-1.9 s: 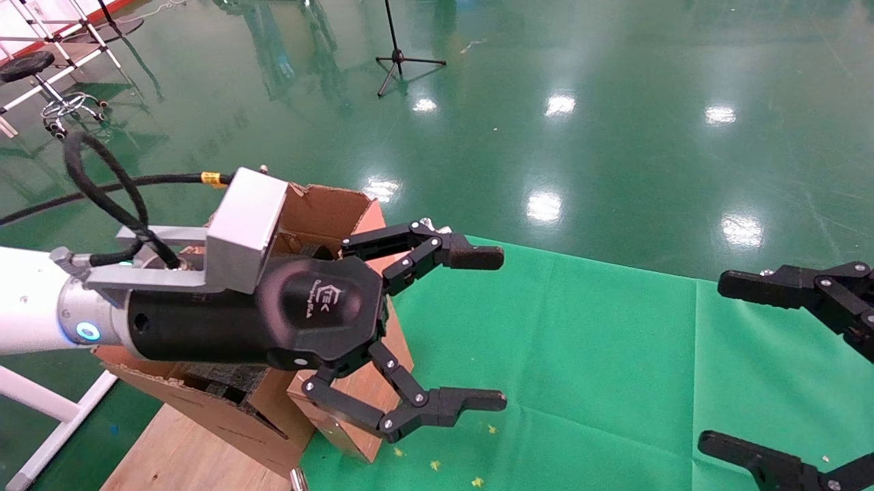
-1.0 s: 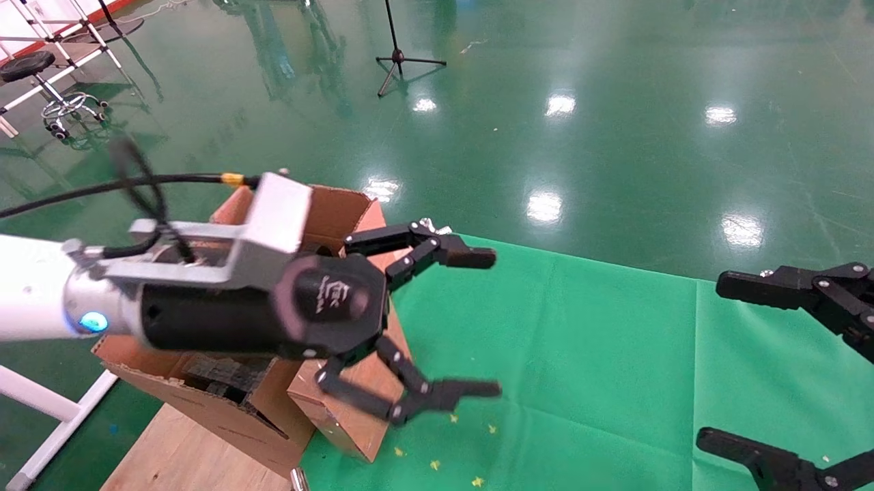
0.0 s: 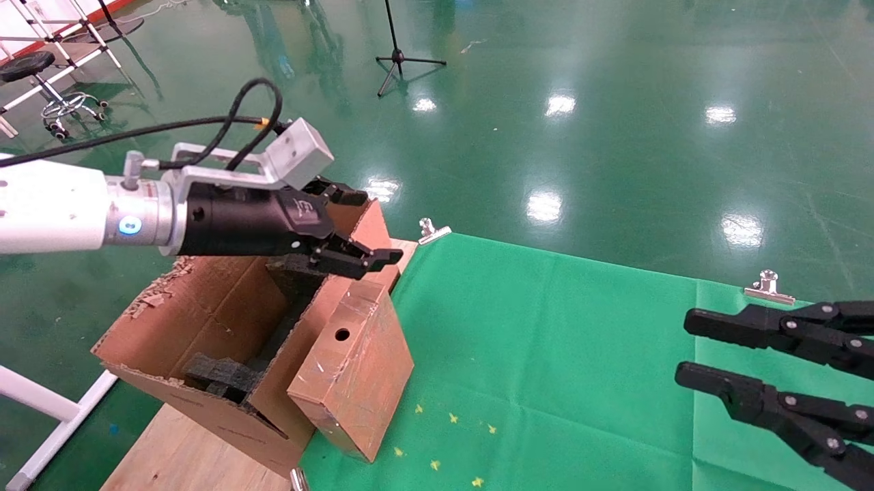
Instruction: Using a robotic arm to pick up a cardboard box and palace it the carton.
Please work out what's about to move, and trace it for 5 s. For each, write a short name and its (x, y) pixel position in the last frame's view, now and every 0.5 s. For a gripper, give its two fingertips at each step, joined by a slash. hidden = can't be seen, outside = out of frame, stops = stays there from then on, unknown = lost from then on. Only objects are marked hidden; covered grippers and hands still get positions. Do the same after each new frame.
small flat cardboard box: (351, 370) (351, 370) (351, 370) (351, 370) (351, 370) (351, 370) (351, 370) (352, 355) (313, 311) (215, 246) (177, 251)
robot's left gripper: (400, 270)/(379, 217) (392, 284)/(362, 248) (371, 314)/(341, 278) (372, 344)/(342, 307) (371, 360)/(344, 320) (369, 361)/(343, 320) (369, 358)/(346, 323) (368, 340)/(355, 319) (323, 223)/(316, 211) (209, 185)/(201, 176) (182, 220)/(173, 214)
robot's right gripper: (804, 441)/(813, 365) (799, 409)/(801, 389) (799, 402)/(800, 395) (799, 402)/(800, 395) (799, 402)/(800, 394) (799, 405)/(801, 391) (801, 431)/(810, 371) (818, 474)/(833, 347) outside/(850, 337) stops

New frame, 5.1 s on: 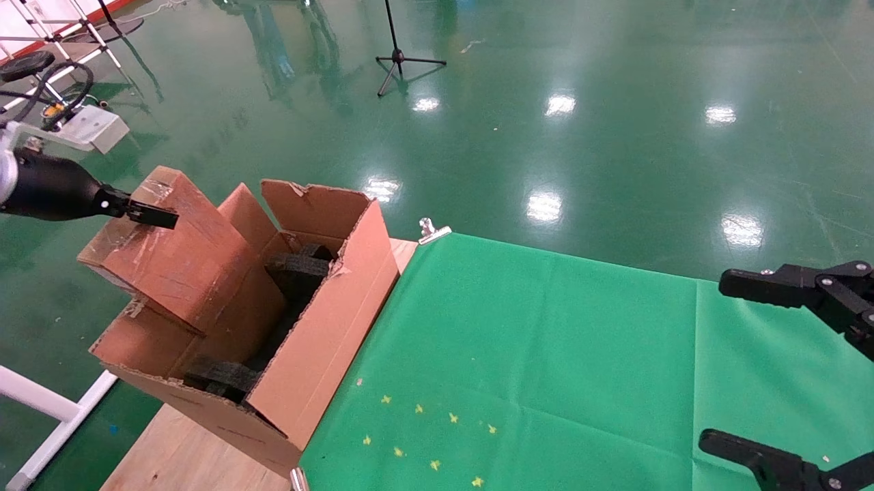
small flat cardboard box: (172, 255) (197, 286) (215, 311) (223, 326) (225, 325) (243, 329) (265, 352) stops
robot's left gripper: (178, 220)/(168, 215) (186, 251)/(178, 246) (217, 290)/(209, 285) (226, 316)/(220, 311) (226, 306)/(217, 300) (245, 257)/(228, 243) (270, 230)/(244, 203) (340, 238)/(314, 203) (407, 253)/(386, 209) (457, 291)/(444, 226) (480, 388)/(483, 275)

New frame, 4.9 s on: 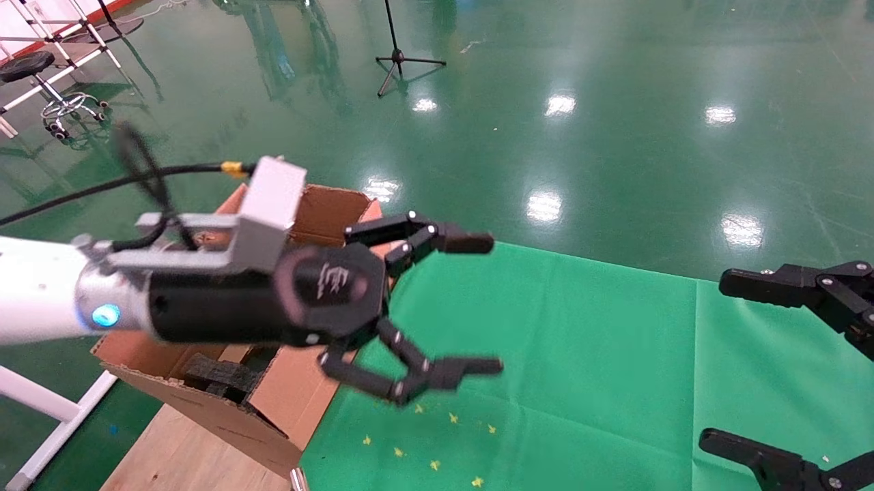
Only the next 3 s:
robot's left gripper: (479, 364)/(478, 263) (478, 429)/(488, 297) (479, 414)/(487, 289) stops

